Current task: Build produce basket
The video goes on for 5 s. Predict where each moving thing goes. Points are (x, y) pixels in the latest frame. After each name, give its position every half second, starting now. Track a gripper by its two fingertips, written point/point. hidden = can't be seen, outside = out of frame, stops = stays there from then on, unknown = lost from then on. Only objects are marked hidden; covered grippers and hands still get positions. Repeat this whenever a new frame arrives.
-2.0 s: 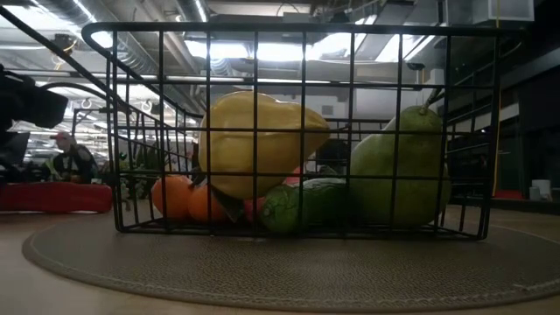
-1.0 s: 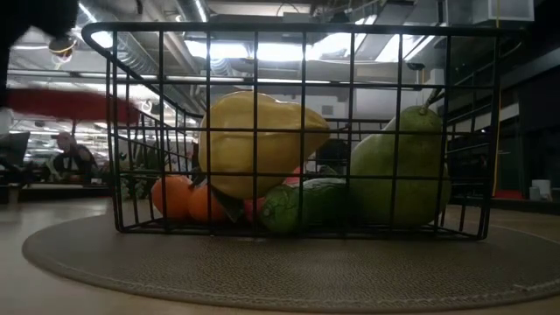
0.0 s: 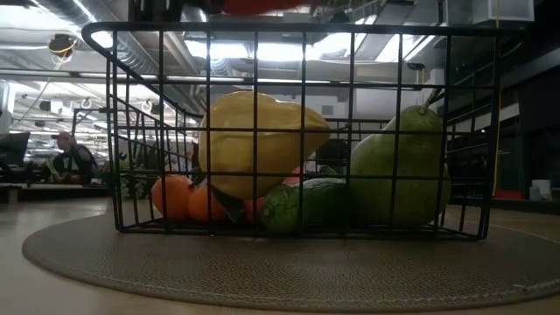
long red chili pepper: (255, 3) (293, 161) stops
dark grape bunch with leaf: hidden hidden hidden hidden hidden hidden hidden hidden (331, 154) (313, 76) (312, 17)
robot's left gripper: (218, 11)/(219, 7) (218, 35)/(229, 9) outside (184, 11)/outside (171, 26)/(179, 20) (170, 32)/(179, 27) (174, 35)/(183, 30) (174, 36)/(182, 30) (171, 38)/(179, 33) (166, 42)/(174, 37) (166, 41)/(174, 37)
robot's right gripper: outside outside outside (290, 34)/(301, 40) (285, 115)/(296, 118) (282, 149)/(296, 154) (280, 177)/(302, 183) (297, 194)/(320, 196) (310, 194)/(318, 196) (288, 114)/(290, 115) (281, 21)/(281, 23)

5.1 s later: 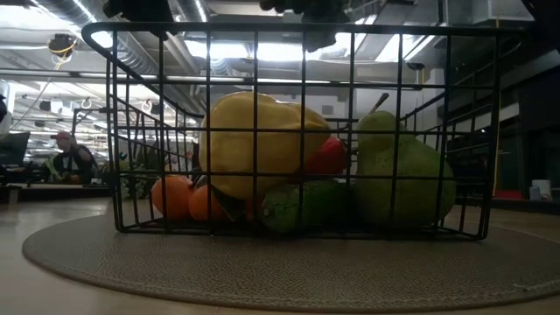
dark grape bunch with leaf: (315, 10) (331, 6) (327, 30) (326, 57) (325, 61) (323, 60) (326, 60) hidden hidden hidden hidden
robot's right gripper: (282, 15)/(283, 18) outside (302, 28)/(306, 37) (304, 55)/(307, 63) (303, 55)/(306, 63) (298, 54)/(302, 61) (300, 52)/(305, 61) (293, 32)/(303, 55) (271, 29)/(279, 41) (219, 97)/(233, 103) (212, 164)/(227, 165)

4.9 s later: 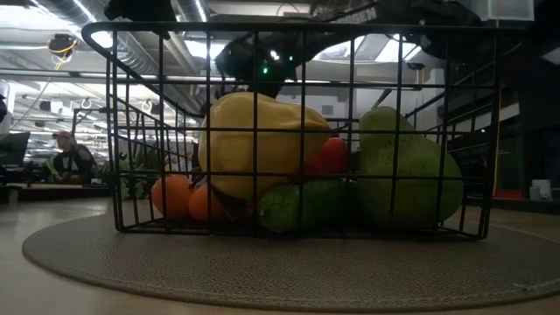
orange tangerine cluster: hidden hidden hidden hidden (252, 102) (281, 29) (279, 5) (267, 11) (228, 122) (198, 154) (193, 156)
robot's left gripper: (169, 41)/(177, 35) (176, 35)/(184, 28) (181, 32)/(190, 24) (180, 33)/(188, 25) (178, 35)/(185, 29) stops
robot's right gripper: (210, 158)/(225, 160) (220, 173)/(234, 174) (221, 182)/(230, 183) (226, 169)/(226, 170) (241, 101)/(241, 101) (273, 28)/(273, 28) outside (266, 8)/(266, 8) (249, 23)/(260, 37) (245, 31)/(260, 48) (239, 59)/(252, 64)

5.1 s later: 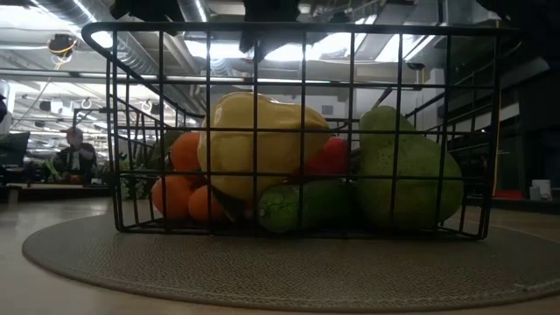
robot's right gripper: (236, 63)/(249, 70) (221, 113)/(235, 121) (209, 149)/(224, 162) (249, 171)/(265, 176) (273, 174)/(286, 176) (300, 176)/(309, 172) (298, 175)/(308, 174) (298, 167)/(307, 167) (298, 158)/(307, 159) (234, 145)/(247, 149) (244, 176)/(257, 177)

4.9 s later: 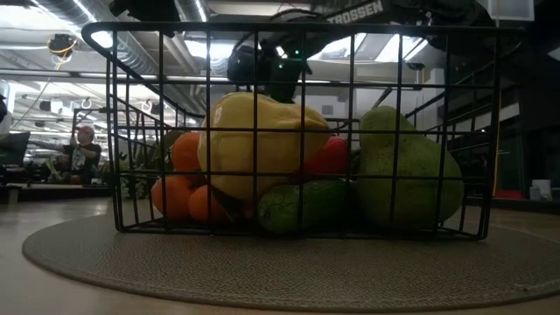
robot's right gripper: (238, 169)/(251, 171) (286, 188)/(294, 185) (303, 174)/(308, 169) (304, 154)/(309, 155) (357, 131)/(359, 133) (356, 182)/(366, 184) (341, 195)/(353, 196) (314, 178)/(326, 181) (279, 145)/(287, 156) (310, 175)/(321, 180) (317, 178)/(327, 181)

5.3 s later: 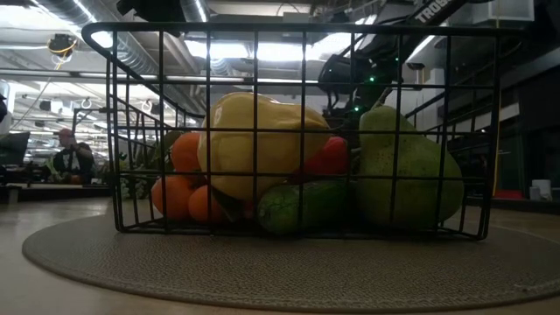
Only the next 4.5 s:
robot's right gripper: (324, 179)/(334, 179) (336, 184)/(346, 184) (346, 184)/(356, 183) (337, 182)/(345, 184) (334, 198)/(342, 197) (326, 195)/(334, 195) (323, 194)/(331, 194) (324, 194)/(328, 194) (328, 194)/(328, 194) (290, 114)/(290, 114)

